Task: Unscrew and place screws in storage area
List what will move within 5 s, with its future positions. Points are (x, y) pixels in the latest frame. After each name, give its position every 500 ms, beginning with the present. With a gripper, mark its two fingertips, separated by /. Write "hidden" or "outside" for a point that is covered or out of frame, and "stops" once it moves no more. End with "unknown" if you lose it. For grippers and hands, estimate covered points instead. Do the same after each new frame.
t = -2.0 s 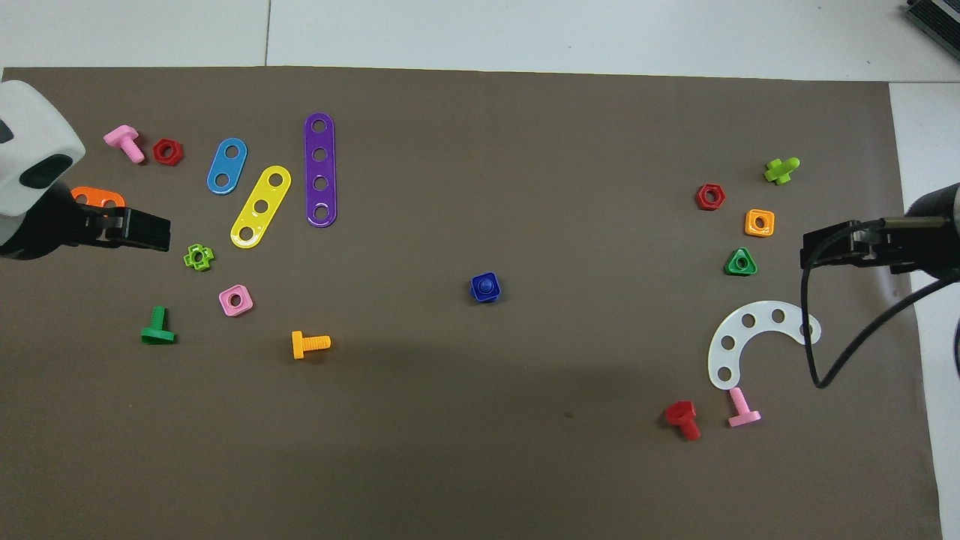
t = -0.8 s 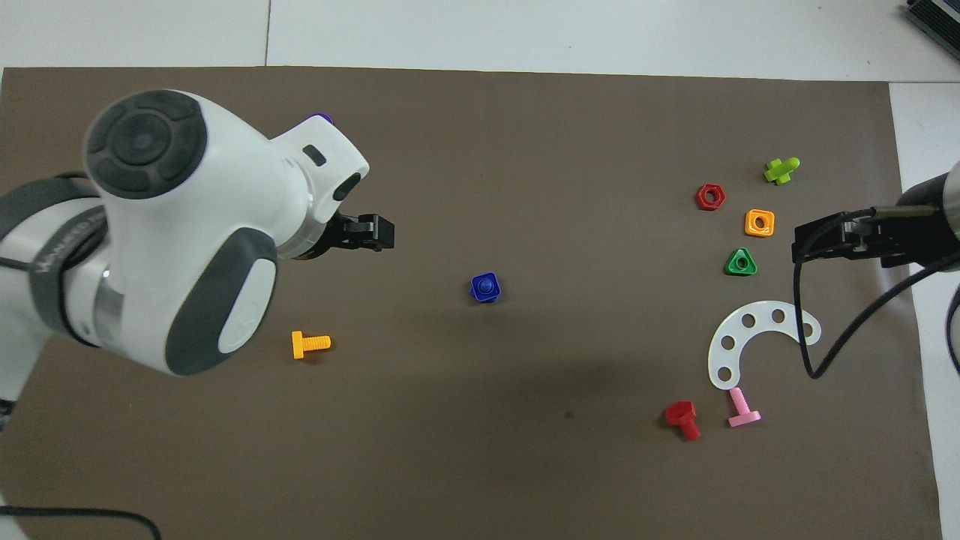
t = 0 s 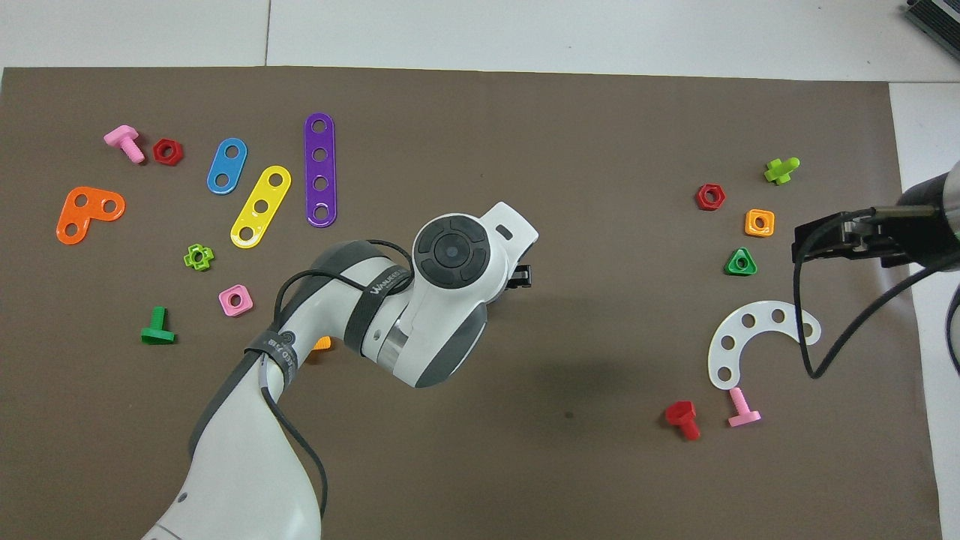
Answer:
blue square nut: hidden hidden hidden hidden hidden hidden hidden (382, 218) (355, 229) (316, 246) (300, 252)
robot's left gripper: (510, 278)/(459, 280) (508, 287)/(466, 289) (509, 289)/(467, 291) (508, 288)/(468, 291) (501, 288)/(475, 290) (501, 287)/(475, 290) (506, 278)/(478, 281) (413, 217)/(384, 219) (338, 245)/(312, 240) (304, 258)/(271, 248) (291, 246)/(239, 229)
robot's right gripper: (883, 257)/(800, 253) (883, 257)/(800, 253) (883, 257)/(800, 253) (883, 257)/(800, 253) (883, 257)/(800, 253) (883, 257)/(800, 252) (863, 253)/(781, 251) (783, 250)/(709, 253) (629, 257)/(566, 259) (558, 262)/(504, 264) (521, 274)/(477, 276)

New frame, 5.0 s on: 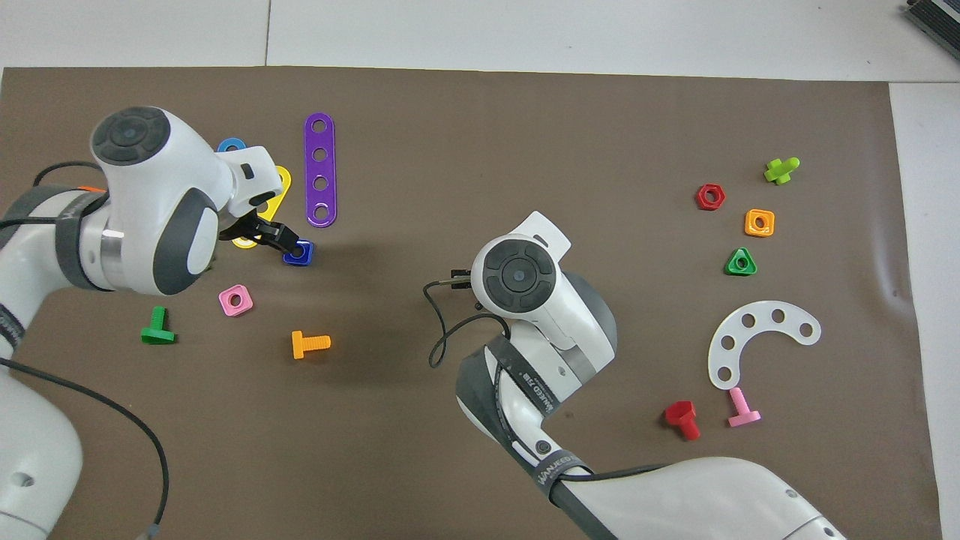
blue triangular-head screw: hidden hidden hidden (564, 229) (584, 222) (624, 207) (655, 214) hidden hidden (660, 226) (660, 226)
robot's left gripper: (285, 244)/(233, 228) (170, 266)/(112, 257) (105, 270)/(34, 262) (109, 249)/(24, 234) (118, 252)/(33, 236) (121, 277)/(39, 261) (115, 273)/(32, 257) (69, 239)/outside (82, 209)/outside (94, 234)/(8, 219) (94, 236)/(8, 221)
robot's right gripper: (520, 275)/(477, 276) (503, 276)/(489, 277) (529, 253)/(518, 253) (575, 222)/(564, 222) (609, 208)/(598, 208) (642, 208)/(632, 208) (669, 215)/(658, 216) (671, 222)/(660, 224) (699, 210)/(650, 220) (773, 220)/(706, 230) (864, 219)/(784, 221)

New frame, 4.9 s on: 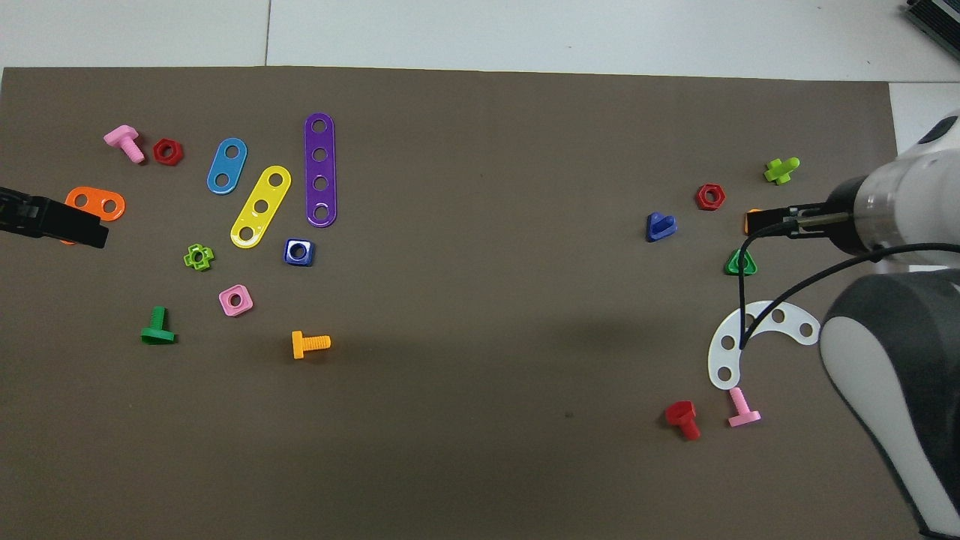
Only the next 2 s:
robot's left gripper: (93, 235)/(8, 220) (89, 206)/(1, 191) (95, 206)/(8, 191) stops
robot's right gripper: (844, 219)/(767, 223) (895, 228)/(812, 218) (893, 242)/(809, 228) (894, 242)/(810, 229) (887, 246)/(804, 242)

